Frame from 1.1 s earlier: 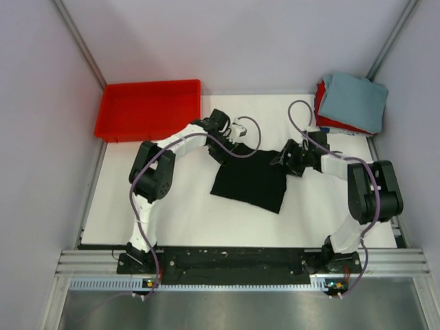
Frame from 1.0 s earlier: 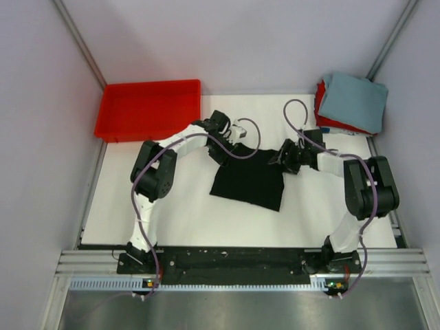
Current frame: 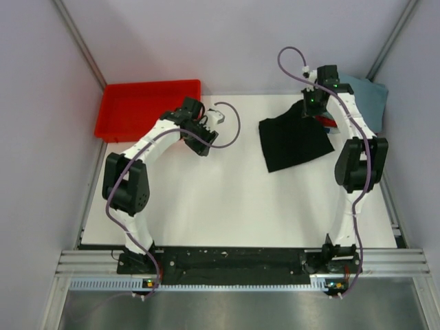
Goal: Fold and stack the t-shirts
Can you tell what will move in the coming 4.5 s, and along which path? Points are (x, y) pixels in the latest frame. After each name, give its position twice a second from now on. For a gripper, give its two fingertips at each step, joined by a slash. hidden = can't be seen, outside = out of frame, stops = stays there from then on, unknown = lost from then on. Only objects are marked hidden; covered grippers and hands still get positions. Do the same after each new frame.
folded black t-shirt: (294, 138) (314, 117) (322, 104) (329, 95) (337, 87) (346, 90) (352, 96) (356, 100) stops
robot's left gripper: (199, 147)/(207, 154) (198, 150)/(205, 156) (198, 153)/(205, 160) (197, 154)/(205, 161) (197, 154)/(205, 161) (196, 150)/(203, 158) (193, 154)/(201, 162) (189, 149)/(196, 158) (162, 159)/(174, 171) (152, 170)/(172, 179)
robot's right gripper: (304, 116)/(305, 116) (326, 93)/(327, 93) (334, 82)/(335, 81) (343, 74)/(344, 74) (357, 60)/(358, 59) (375, 67)/(376, 66) (372, 76)/(397, 72) (363, 58)/(392, 54) (326, 88)/(354, 86) (310, 158)/(333, 160)

